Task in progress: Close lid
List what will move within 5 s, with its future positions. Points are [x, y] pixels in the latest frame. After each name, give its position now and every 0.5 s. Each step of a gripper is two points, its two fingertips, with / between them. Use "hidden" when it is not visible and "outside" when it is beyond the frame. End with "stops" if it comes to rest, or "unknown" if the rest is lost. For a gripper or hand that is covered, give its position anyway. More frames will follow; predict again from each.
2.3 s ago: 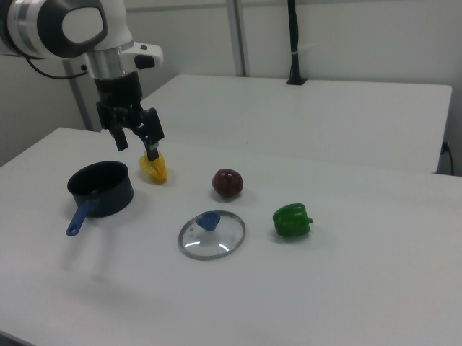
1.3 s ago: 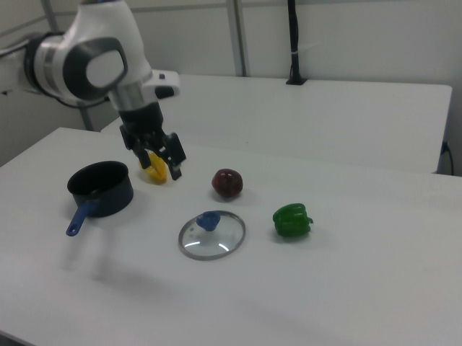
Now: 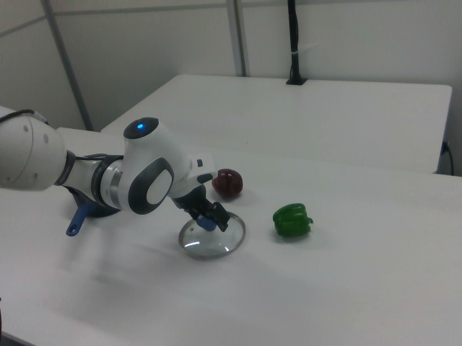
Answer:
glass lid with blue knob: [212, 234] [212, 235] [212, 235] [213, 235] [213, 235] [206, 225] [194, 208] [177, 191] [130, 172] [105, 166] [99, 172]
gripper: [225, 228]/[198, 218] [222, 229]/[201, 219] [222, 223]/[203, 215] [221, 227]/[201, 218] [220, 229]/[200, 221] [220, 227]/[203, 220] [220, 218]/[204, 211] [182, 181]/[166, 175] [128, 151]/[111, 148] [108, 163]/[92, 162] [105, 162]/[89, 161]

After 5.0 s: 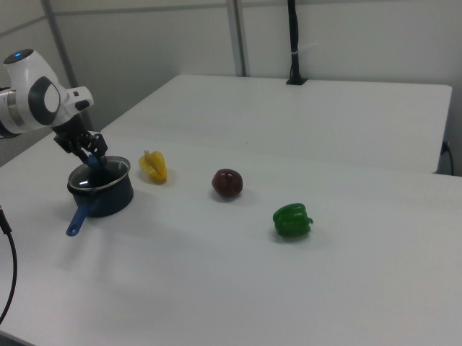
gripper: [105, 162]/[89, 161] [99, 164]/[83, 163] [100, 161]/[84, 160] [101, 164]/[84, 162] [101, 164]/[84, 163] [102, 166]/[87, 164] [101, 168]/[86, 166] [101, 169]/[84, 167] [103, 160]/[80, 156] [146, 147]/[119, 145] [171, 155]/[140, 150]

